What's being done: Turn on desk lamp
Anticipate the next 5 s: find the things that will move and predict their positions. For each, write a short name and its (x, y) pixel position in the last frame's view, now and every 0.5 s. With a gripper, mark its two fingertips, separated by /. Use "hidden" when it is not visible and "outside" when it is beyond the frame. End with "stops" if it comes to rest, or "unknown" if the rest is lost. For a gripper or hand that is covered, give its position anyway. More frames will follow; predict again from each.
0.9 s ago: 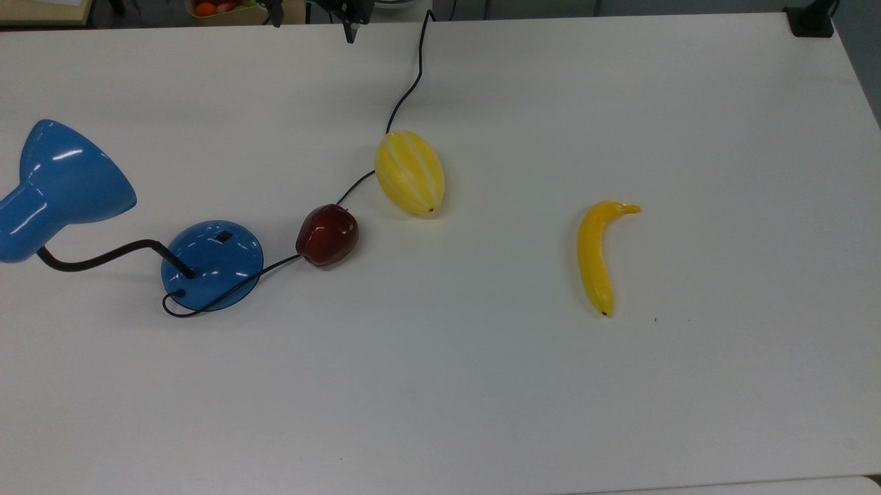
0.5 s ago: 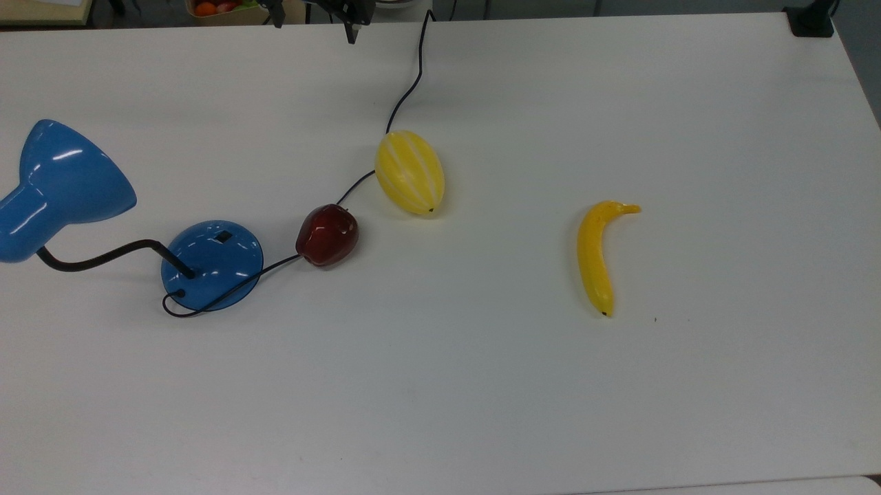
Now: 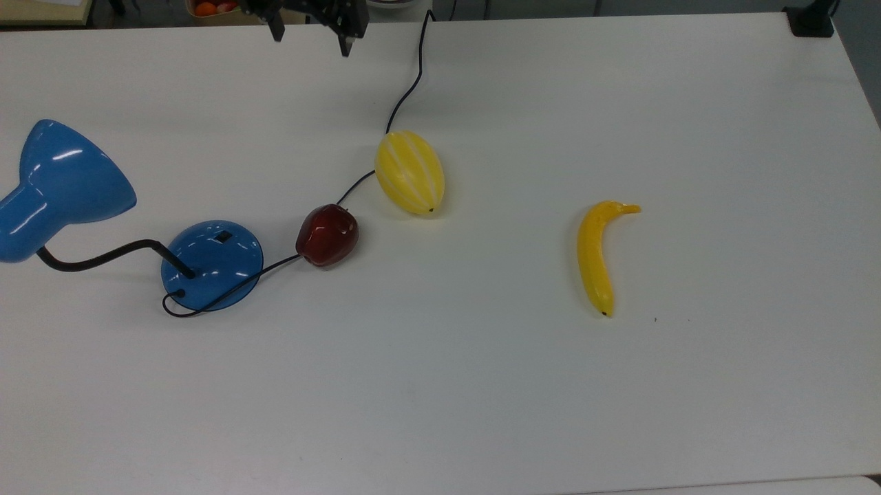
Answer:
gripper: (282, 36)/(344, 49) (259, 114)/(276, 118) (222, 178)/(230, 181) (214, 221)/(223, 224) (226, 242)/(234, 245) (219, 240)/(227, 244) (222, 242)/(229, 245) (226, 243)/(227, 243) stops

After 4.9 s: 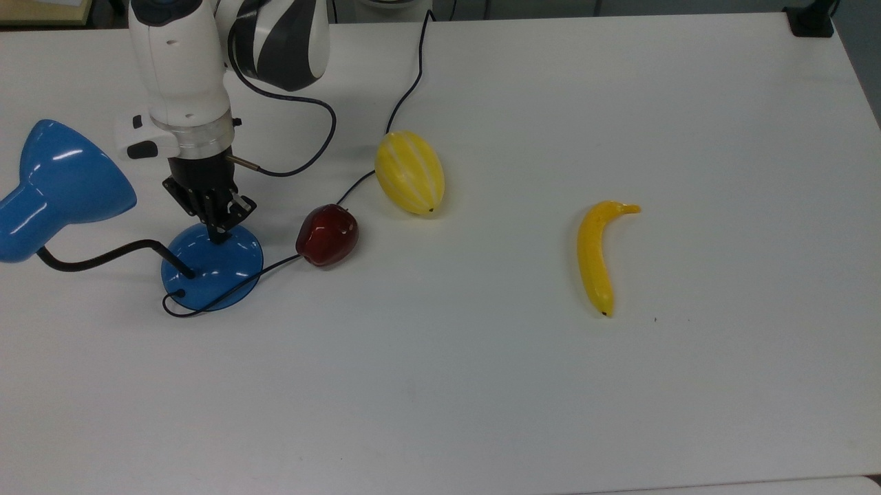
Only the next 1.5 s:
gripper: (221, 240)/(221, 240) (220, 242)/(221, 242) (217, 240)/(218, 240) (269, 141)/(270, 141)

